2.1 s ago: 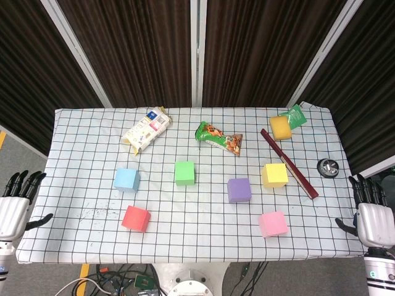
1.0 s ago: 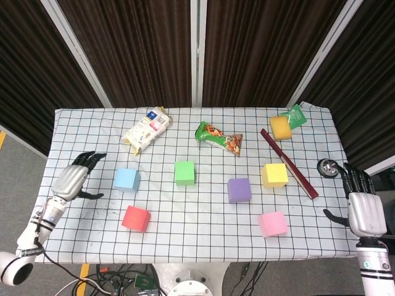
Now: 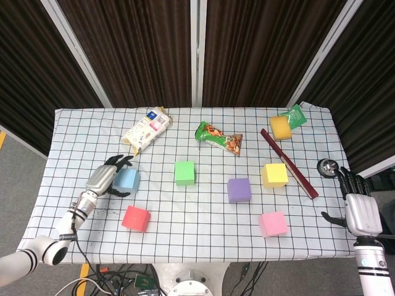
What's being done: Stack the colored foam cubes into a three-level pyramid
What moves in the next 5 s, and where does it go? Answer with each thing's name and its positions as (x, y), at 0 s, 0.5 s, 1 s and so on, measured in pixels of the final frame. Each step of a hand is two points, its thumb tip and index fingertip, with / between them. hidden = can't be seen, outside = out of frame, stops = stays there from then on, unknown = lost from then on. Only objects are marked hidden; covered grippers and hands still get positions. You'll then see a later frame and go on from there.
light blue foam cube: (127, 180) (128, 180) (149, 175) (160, 173) (162, 175) (164, 174) stops
left robot hand: (130, 193)/(133, 157) (135, 189)/(137, 153) (154, 184)/(156, 147) (167, 182)/(169, 146) (169, 183)/(170, 147) (172, 183)/(172, 147) (173, 183)/(173, 147) (174, 183)/(174, 148) (173, 184)/(175, 149) (165, 184)/(166, 147) (128, 182)/(123, 143)
right robot hand: (322, 213)/(335, 170) (325, 212)/(339, 170) (327, 208)/(343, 165) (327, 208)/(343, 165) (327, 208)/(343, 166) (328, 209)/(344, 167) (328, 210)/(345, 167) (328, 211)/(344, 168) (328, 211)/(344, 169) (323, 208)/(336, 165) (299, 196)/(301, 152)

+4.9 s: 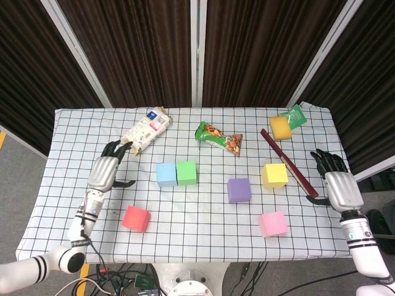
purple foam cube: (239, 191) (239, 191) (239, 191) (239, 191) (234, 174) (217, 171) (209, 171) (206, 172) stops
left robot hand: (135, 181)/(132, 142) (98, 186)/(89, 146) (75, 191)/(60, 151) (71, 192)/(54, 152) (71, 193)/(54, 154) (69, 192)/(52, 153) stops
right robot hand: (307, 197)/(311, 152) (268, 194)/(259, 152) (250, 203)/(239, 164) (241, 204)/(228, 168) (234, 186)/(222, 148) (218, 180)/(202, 146) (210, 181)/(194, 147) (206, 182)/(190, 148) stops

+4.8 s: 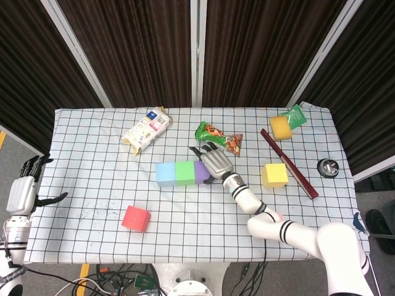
right robot hand: (204, 182)/(189, 147) (204, 181)/(189, 147) (203, 181)/(189, 147) (202, 182)/(188, 147) (202, 182)/(188, 148) (202, 184)/(188, 149) (203, 185)/(188, 150) (207, 182)/(191, 146) (218, 173)/(205, 140) (219, 168)/(208, 139) (214, 168)/(203, 140)

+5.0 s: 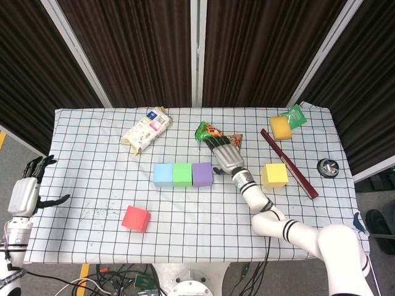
red foam cube: (136, 219) (136, 219) (136, 219) (136, 219) (136, 219) (136, 219) (136, 219) (133, 213) (125, 181) (147, 168) (159, 168)
left robot hand: (70, 195)/(54, 155) (70, 196)/(54, 157) (69, 197)/(53, 157) (66, 201)/(51, 161) (80, 220)/(77, 178) (110, 231)/(117, 190) (129, 233)/(142, 196) (130, 224)/(142, 189) (125, 192)/(126, 153) (148, 178)/(148, 139) (161, 177)/(165, 140)
right robot hand: (214, 168)/(203, 140) (212, 170)/(202, 140) (212, 170)/(203, 139) (215, 167)/(207, 135) (235, 157)/(231, 119) (260, 159)/(260, 119) (273, 163)/(275, 123) (277, 162)/(280, 122) (284, 162)/(290, 121) (292, 163)/(301, 121) (298, 164)/(309, 122)

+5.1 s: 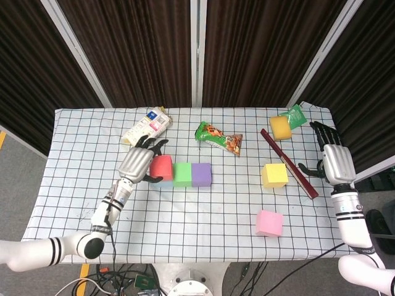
red foam cube: (161, 168) (163, 170) (162, 168) (162, 168) (162, 168) (162, 168) (162, 168) (162, 169) (163, 165) (170, 167) (173, 168)
left robot hand: (162, 178)/(168, 141) (163, 179)/(170, 142) (162, 177)/(169, 141) (133, 179)/(134, 139) (78, 205)/(72, 165) (78, 218)/(70, 179) (73, 218)/(64, 179) (75, 219)/(66, 180) (76, 220)/(68, 181) (77, 221)/(71, 182) (79, 221)/(74, 182)
right robot hand: (299, 164)/(310, 123) (300, 165)/(312, 124) (299, 165)/(310, 124) (281, 167)/(288, 123) (222, 170)/(213, 124) (177, 183)/(164, 142) (167, 182)/(156, 142) (166, 180)/(157, 141) (168, 176)/(157, 136) (175, 177)/(162, 138) (178, 177)/(164, 139)

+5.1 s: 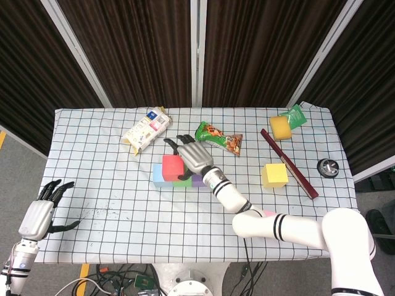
left robot hand: (80, 221)/(74, 183) (82, 222)/(76, 183) (83, 223)/(77, 184) (84, 224)/(78, 184) (84, 224)/(78, 184) (84, 224)/(79, 184) (84, 224)/(79, 184) (82, 221)/(77, 182) (87, 222)/(82, 183) (93, 226)/(90, 186) (93, 226)/(89, 186)
right robot hand: (178, 177)/(164, 139) (176, 177)/(162, 140) (175, 177)/(161, 140) (175, 177)/(162, 140) (174, 177)/(161, 139) (174, 178)/(161, 141) (178, 179)/(164, 142) (199, 184)/(186, 143) (267, 205)/(262, 159) (285, 237)/(280, 194) (283, 239)/(278, 196)

